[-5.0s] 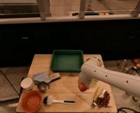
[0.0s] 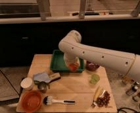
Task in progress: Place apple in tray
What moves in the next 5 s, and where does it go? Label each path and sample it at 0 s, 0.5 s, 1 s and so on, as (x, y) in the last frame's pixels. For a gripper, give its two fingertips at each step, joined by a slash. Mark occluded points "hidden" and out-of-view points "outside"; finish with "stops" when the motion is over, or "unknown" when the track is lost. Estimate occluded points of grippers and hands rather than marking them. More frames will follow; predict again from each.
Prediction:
red and yellow apple: (73, 67) (73, 66) (73, 65) (73, 65) (73, 64) (73, 63) (72, 62) (72, 62) (72, 61) (72, 60) (72, 60)
robot's right gripper: (72, 67)/(70, 67) (70, 66)/(68, 66) (69, 64)/(68, 64) (69, 63)/(67, 64) (69, 63)/(67, 63) (68, 63)/(67, 63) (68, 62)/(67, 63) (69, 62)/(68, 62) (69, 62)/(68, 62) (70, 62)/(69, 62) (71, 61)/(70, 61)

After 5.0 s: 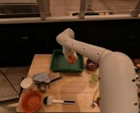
red and yellow apple: (72, 60) (72, 60) (73, 60) (74, 60) (74, 60) (75, 60) (75, 60) (76, 60) (76, 60) stops
robot's right gripper: (71, 61)/(70, 61) (72, 61)/(71, 61) (74, 60)/(73, 60) (74, 61)/(73, 61) (75, 61)/(74, 61) (75, 61)/(74, 61) (75, 61)/(74, 61) (75, 61)/(74, 61) (76, 62)/(73, 61) (77, 62)/(73, 61) (79, 62)/(72, 61)

